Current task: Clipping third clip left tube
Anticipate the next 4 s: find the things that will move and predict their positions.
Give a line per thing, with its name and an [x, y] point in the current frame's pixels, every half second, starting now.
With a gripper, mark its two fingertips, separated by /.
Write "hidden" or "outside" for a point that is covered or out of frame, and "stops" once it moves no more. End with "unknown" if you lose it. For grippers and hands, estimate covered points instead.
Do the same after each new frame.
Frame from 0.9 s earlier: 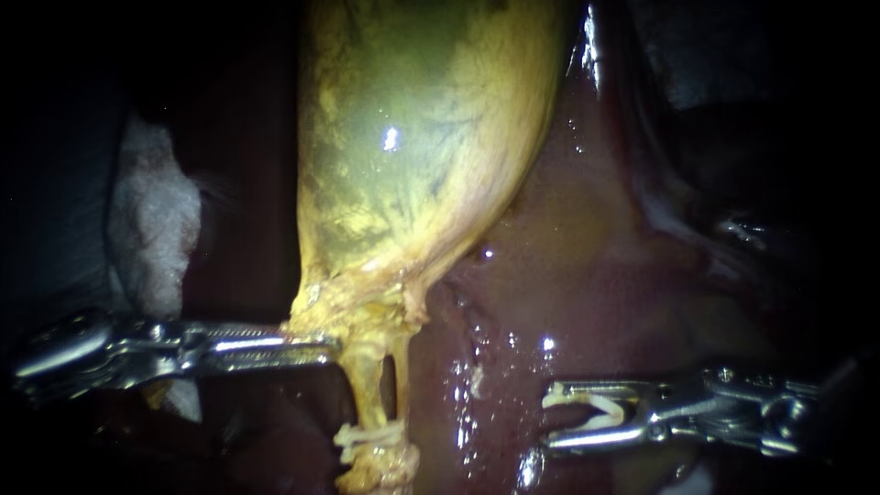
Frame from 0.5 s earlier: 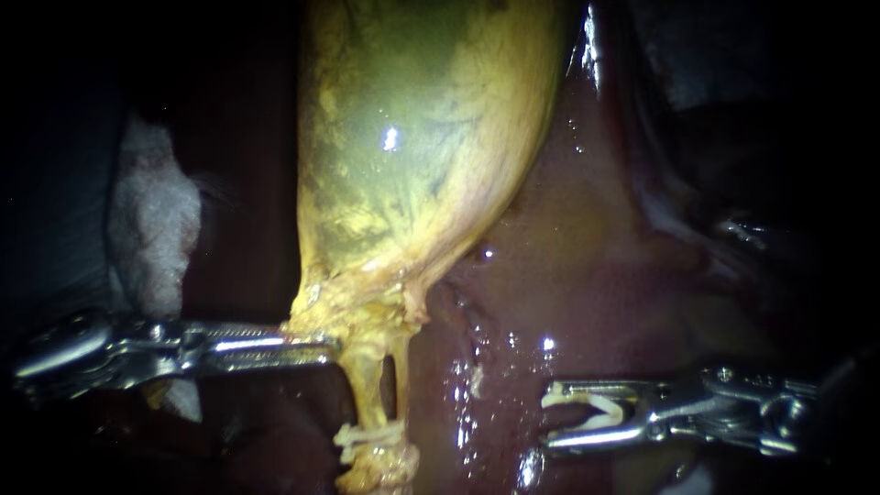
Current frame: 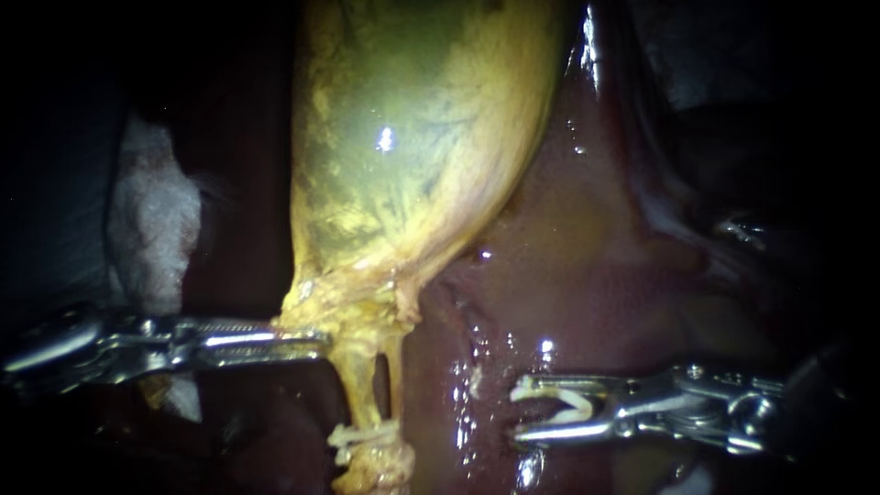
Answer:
white surgical clip: [555, 404] [483, 401] [416, 394] [391, 390] [378, 388] stops
right gripper: [518, 381]/[512, 436] [447, 376]/[432, 430] [384, 369]/[366, 421] [366, 365]/[345, 415] [358, 364]/[331, 412] [359, 359]/[336, 407] [360, 363]/[336, 412] [359, 363]/[333, 411] [357, 362]/[331, 407]

